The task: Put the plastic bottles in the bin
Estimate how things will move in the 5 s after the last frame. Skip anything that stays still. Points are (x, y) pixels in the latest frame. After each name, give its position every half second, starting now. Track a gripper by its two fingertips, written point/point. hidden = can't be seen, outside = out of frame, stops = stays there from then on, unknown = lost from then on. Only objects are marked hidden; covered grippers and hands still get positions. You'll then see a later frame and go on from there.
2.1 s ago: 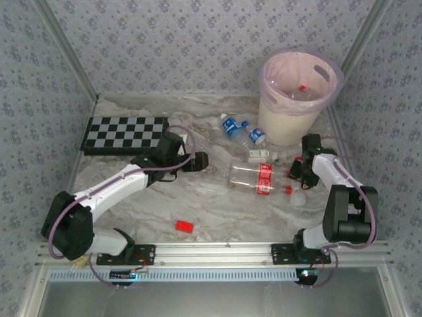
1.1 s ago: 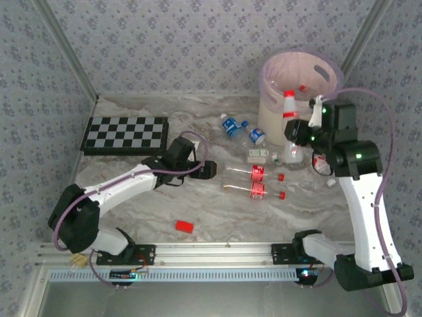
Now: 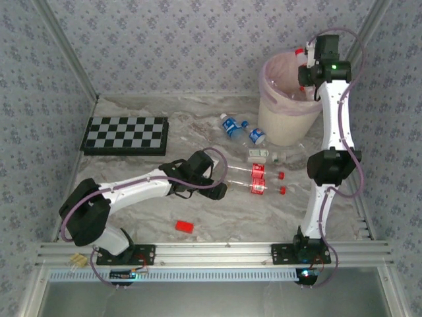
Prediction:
clear bottle with red cap and thin red band: (305, 74) (299, 85) (295, 92) stops
red-label cola bottle: (253, 186) (253, 185) (253, 185) (254, 185) (259, 186) (261, 189) (249, 175) (235, 157) (223, 142) (223, 142) (230, 130)
robot's left gripper: (202, 181)/(222, 190) (202, 181)/(222, 191) (209, 175)/(224, 192) (225, 175)/(230, 197) (235, 177)/(238, 199) (245, 182)/(246, 199) (242, 184)/(244, 196) (219, 162)/(226, 172) (210, 155)/(218, 162) (213, 157)/(220, 163) (211, 153)/(225, 164)
robot's right gripper: (305, 77)/(314, 76) (296, 89)/(309, 88) (292, 81)/(318, 80) (299, 97)/(324, 107) (310, 130)/(329, 144) (304, 154)/(316, 171) (308, 149)/(319, 166) (277, 138)/(290, 145) (231, 129)/(246, 129) (229, 120)/(238, 121) (233, 114)/(238, 114)

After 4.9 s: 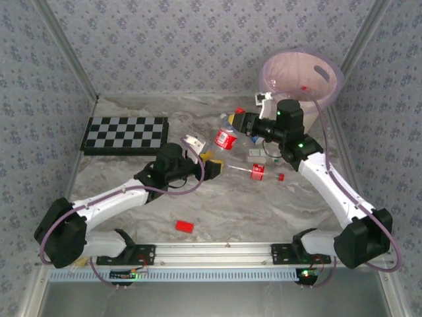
clear bottle with red cap and thin red band: (294, 93) hidden (294, 93) (294, 93) (286, 94) (277, 94) stops
red-label cola bottle: (224, 141) (256, 89) (305, 71) (311, 87) (305, 88) (300, 85) stops
blue-label bottle with white cap: (234, 130) (234, 130) (234, 130) (234, 130) (232, 131) (229, 132) stops
cream bin with pink liner: (297, 96) (297, 96) (297, 96) (297, 96) (289, 94) (282, 91) stops
robot's left gripper: (213, 155)/(222, 163) (205, 150)/(221, 164) (204, 154)/(221, 166) (205, 153)/(223, 165) (206, 156)/(224, 167) (205, 155)/(223, 167) (209, 155)/(227, 170) (233, 155)/(241, 174) (237, 161)/(240, 183) (236, 165)/(238, 181) (231, 171)/(234, 184)
robot's right gripper: (231, 117)/(236, 118) (266, 64)/(273, 63) (330, 36)/(340, 38) (318, 67)/(326, 68) (319, 70)/(325, 73) (304, 67)/(316, 71) (309, 68)/(334, 76) (305, 107)/(326, 118) (303, 128)/(322, 140) (298, 135)/(316, 146) (292, 132)/(308, 142)

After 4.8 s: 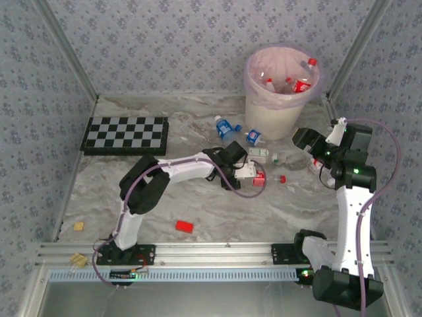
red-label cola bottle: (255, 178) (239, 154) (238, 151) (243, 155) (247, 155) (291, 102) (309, 77) (308, 77) (299, 90) stops
robot's left gripper: (235, 172)/(237, 185) (219, 158)/(225, 169) (220, 165)/(228, 171) (228, 171)/(235, 178) (227, 170)/(236, 178) (214, 167)/(230, 180) (208, 167)/(225, 180) (203, 166)/(222, 178) (201, 170)/(220, 181) (202, 169)/(221, 180) (203, 169)/(223, 178)
robot's right gripper: (297, 135)/(314, 146) (275, 132)/(291, 139) (259, 134)/(275, 142) (254, 131)/(263, 137) (257, 133)/(261, 136) (301, 80)/(308, 82) (336, 36)/(344, 39) (321, 53)/(329, 55) (306, 77)/(312, 79) (304, 78)/(314, 82) (335, 53)/(353, 62)

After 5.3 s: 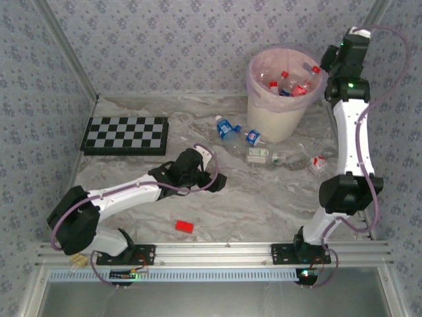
blue-label bottle with white cap: (227, 133) (227, 133) (227, 133) (227, 133) (221, 134) (216, 135) (220, 139) (224, 142) (234, 135) (273, 82) (287, 65)
robot's left gripper: (204, 169)/(224, 178) (204, 164)/(224, 167) (212, 151)/(232, 147) (219, 149)/(238, 142) (222, 151)/(235, 148) (204, 152)/(216, 153) (205, 169)/(215, 175) (209, 168)/(218, 175) (207, 160)/(223, 171) (192, 159)/(210, 170) (177, 164)/(196, 171)
robot's right gripper: (333, 51)/(342, 55) (319, 64)/(322, 65) (320, 64)/(326, 67) (318, 82)/(345, 92) (301, 115)/(325, 126) (260, 130)/(277, 135) (228, 126)/(240, 132) (223, 128)/(228, 131) (234, 114)/(239, 116) (298, 36)/(306, 38) (300, 35)/(307, 37)

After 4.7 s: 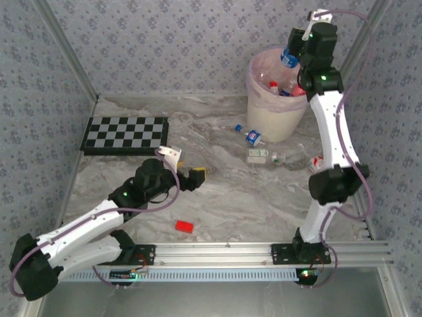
clear bottle with red cap and thin red band: (277, 95) (275, 96) (274, 96) (270, 98) hidden (257, 104) stops
red-label cola bottle: (297, 92) (296, 92) (295, 93) (289, 97) (275, 104) stops
red-label cola bottle: (300, 90) (299, 91) (298, 91) (292, 95) (279, 101) stops
blue-label bottle with white cap: (288, 61) (287, 68) (286, 76) (277, 83) (262, 90) (270, 91) stops
small Pepsi bottle with blue cap: (252, 137) (251, 137) (251, 137) (243, 143) (223, 160) (203, 175) (182, 190) (162, 204) (144, 217) (142, 216) (146, 207)
cream bin with pink liner: (284, 93) (283, 93) (282, 93) (274, 96) (260, 103) (264, 102) stops
robot's left gripper: (185, 160)/(204, 169) (170, 167)/(189, 174) (167, 167)/(186, 174) (165, 167)/(184, 172) (162, 172)/(183, 175) (167, 174)/(187, 176) (170, 173)/(190, 173) (158, 179)/(179, 177) (131, 221)/(153, 209) (142, 222)/(159, 211) (152, 221)/(166, 211)
robot's right gripper: (298, 31)/(307, 32) (298, 40)/(306, 42) (297, 52)/(304, 55) (284, 62)/(290, 65) (261, 68)/(276, 73) (277, 60)/(300, 66) (287, 71)/(301, 74) (285, 75)/(301, 80) (286, 77)/(309, 82) (291, 81)/(316, 87) (274, 87)/(294, 91)

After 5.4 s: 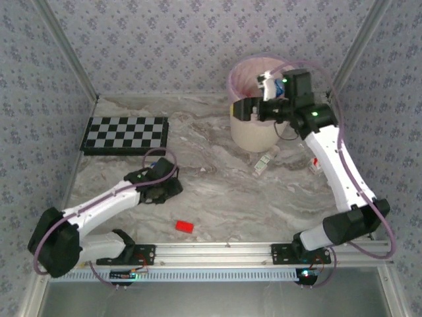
small Pepsi bottle with blue cap: (157, 178) (178, 164) (199, 149) (220, 134) (253, 94) (277, 66) (266, 84) (258, 92) stops
robot's left gripper: (165, 195)/(177, 189) (205, 159)/(215, 161) (213, 158)/(222, 162) (202, 155)/(220, 161) (190, 160)/(210, 165) (183, 159)/(204, 164) (181, 160)/(202, 164) (183, 163)/(204, 167) (209, 163)/(228, 173) (233, 165)/(252, 176) (247, 163)/(265, 173)
robot's right gripper: (232, 109)/(248, 108) (215, 123)/(225, 123) (206, 128)/(212, 129) (216, 113)/(221, 113) (286, 45)/(292, 47) (289, 40)/(296, 43) (274, 61)/(283, 64) (282, 45)/(302, 51) (297, 79)/(321, 89) (304, 134)/(325, 148) (311, 141)/(329, 158)

